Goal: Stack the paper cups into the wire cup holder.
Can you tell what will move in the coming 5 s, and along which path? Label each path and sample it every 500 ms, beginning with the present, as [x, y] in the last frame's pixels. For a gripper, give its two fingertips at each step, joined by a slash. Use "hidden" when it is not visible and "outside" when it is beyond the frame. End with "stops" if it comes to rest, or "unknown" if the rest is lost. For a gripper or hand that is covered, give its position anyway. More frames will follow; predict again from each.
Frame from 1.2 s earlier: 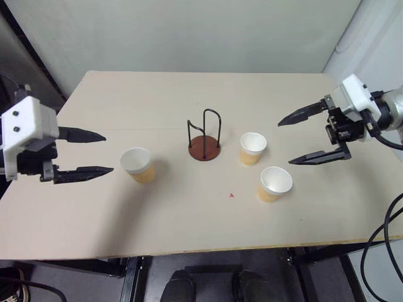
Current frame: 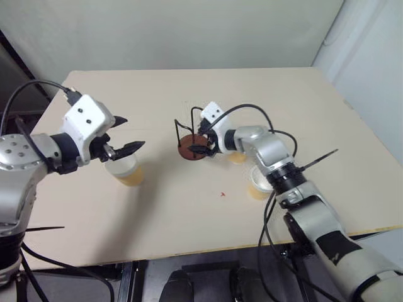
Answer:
wire cup holder with wooden base: [193, 137] [205, 155] [216, 178] [222, 194] [225, 196] stops
tan paper cup: [263, 182] [264, 182] [264, 181] [262, 181] [266, 182] [266, 180] [257, 170] [238, 171] [227, 192] stops
tan paper cup: [240, 147] [242, 147] [242, 147] [240, 147] [243, 148] [243, 148] [244, 148] [245, 148] [243, 148] [240, 147] [245, 129]
left gripper: [128, 120]/[145, 142] [136, 142]/[146, 168] [146, 165]/[148, 195] [157, 165]/[158, 195] [172, 160]/[173, 189] [187, 162]/[188, 190] [182, 161]/[183, 189] [178, 162]/[179, 191] [179, 159]/[182, 186] [188, 145]/[196, 168] [175, 141]/[182, 166]
right gripper: [197, 130]/[187, 148] [209, 152]/[206, 161] [225, 176]/[226, 183] [245, 178]/[251, 197] [272, 165]/[284, 200] [266, 179]/[269, 200] [267, 171]/[260, 185] [251, 158]/[250, 184] [235, 154]/[252, 191] [241, 143]/[245, 166] [247, 130]/[245, 143]

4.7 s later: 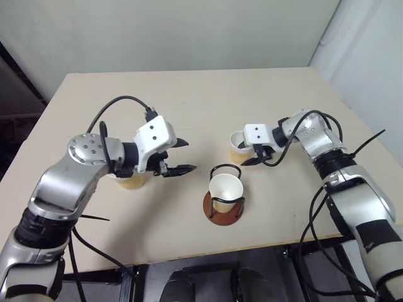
wire cup holder with wooden base: [224, 198] [224, 198] [222, 196] [221, 196] [218, 197] [216, 197] [218, 197] stops
tan paper cup: [225, 193] [225, 194] [223, 191] [222, 191] [219, 192] [217, 193] [220, 193] [223, 193] stops
tan paper cup: [241, 147] [248, 118] [233, 149] [224, 181] [219, 188] [217, 189] [220, 189] [223, 190] stops
tan paper cup: [126, 171] [123, 172] [124, 172] [124, 172] [118, 173] [114, 174] [123, 166] [167, 163] [219, 163] [221, 171] [222, 179]
left gripper: [189, 144]/[197, 167] [166, 138]/[171, 165] [160, 160]/[163, 188] [159, 167]/[161, 195] [108, 166]/[112, 193] [110, 173]/[113, 196] [123, 169]/[128, 178] [164, 168]/[168, 175] [212, 168]/[215, 177] [186, 171]/[188, 185] [152, 171]/[155, 192]
right gripper: [238, 147]/[241, 165] [254, 119]/[249, 128] [242, 151]/[238, 162] [231, 168]/[240, 189] [199, 126]/[204, 154] [195, 118]/[197, 146] [218, 121]/[223, 152] [251, 129]/[256, 161] [285, 138]/[289, 171] [289, 140]/[293, 170] [295, 139]/[298, 165]

